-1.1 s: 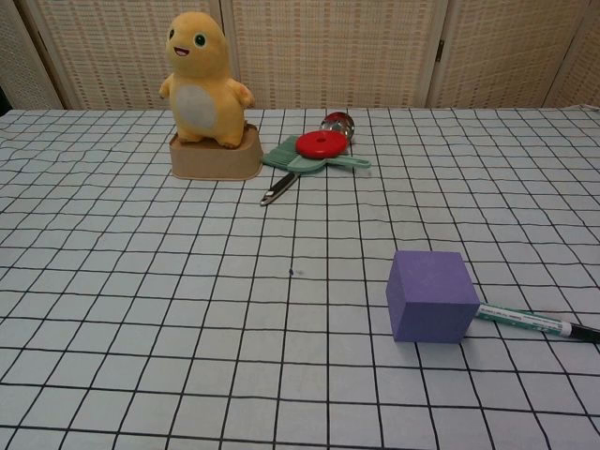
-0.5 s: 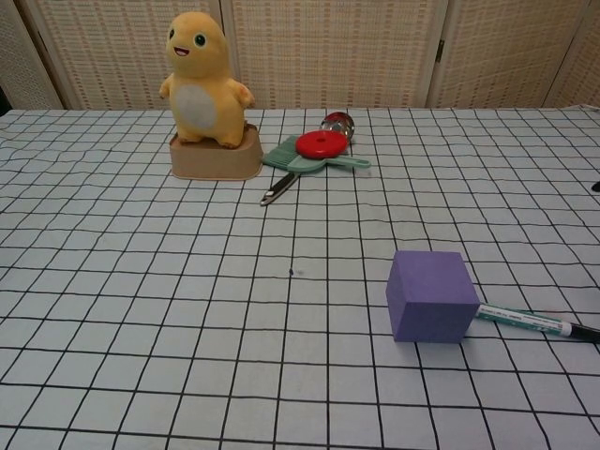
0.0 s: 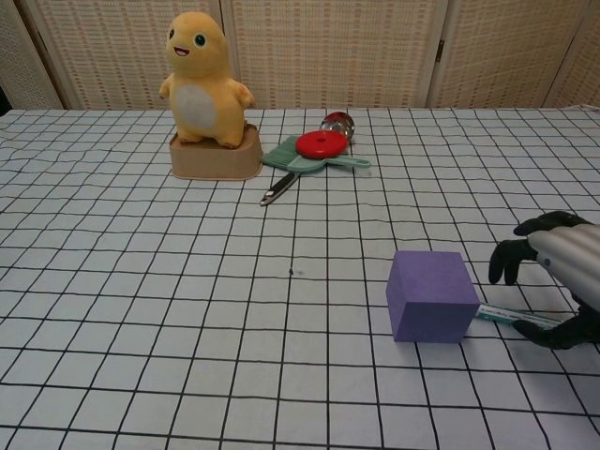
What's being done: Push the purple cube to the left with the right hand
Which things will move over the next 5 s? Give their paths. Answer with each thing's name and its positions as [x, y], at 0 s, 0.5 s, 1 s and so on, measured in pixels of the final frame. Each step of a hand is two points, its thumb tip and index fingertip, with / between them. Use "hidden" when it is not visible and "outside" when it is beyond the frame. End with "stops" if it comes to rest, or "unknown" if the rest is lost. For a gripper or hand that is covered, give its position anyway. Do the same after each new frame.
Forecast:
purple cube: [430, 295] [430, 295] [430, 295] [430, 295] [430, 295] [430, 295] [430, 295] [388, 297] [314, 304] [238, 311] [170, 318]
green and white marker with black cap: [540, 323] [540, 323] [542, 327] [548, 337] [557, 329] [553, 303] [523, 302] [482, 297] [409, 297] [332, 297] [262, 296]
right robot hand: [513, 323]/[493, 282] [518, 331]/[505, 301] [527, 338]/[518, 312] [531, 347]/[526, 328] [539, 338]/[536, 320] [537, 311]/[534, 292] [507, 310]/[503, 292] [465, 308]/[461, 289] [394, 309]/[390, 290] [321, 310]/[316, 290] [253, 309]/[249, 289]

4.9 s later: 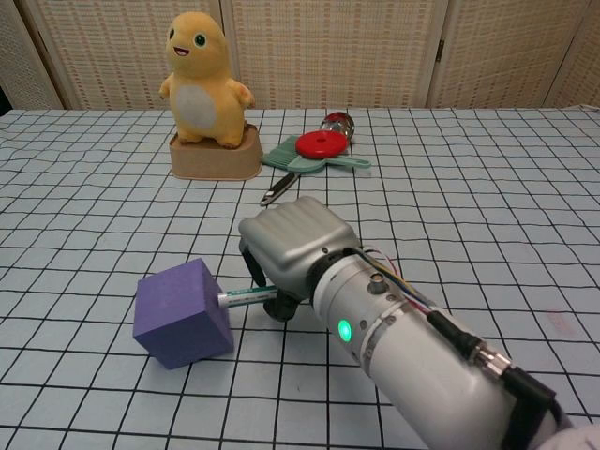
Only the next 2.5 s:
purple cube: [183, 314] [116, 333] stops
green and white marker with black cap: [275, 292] [213, 308] [289, 275] [451, 258] [473, 283] [476, 281]
right robot hand: [265, 306]/[262, 286] [205, 322]/[200, 302] [277, 288]/[273, 269] [436, 271]/[426, 244] [477, 300]/[432, 229] outside

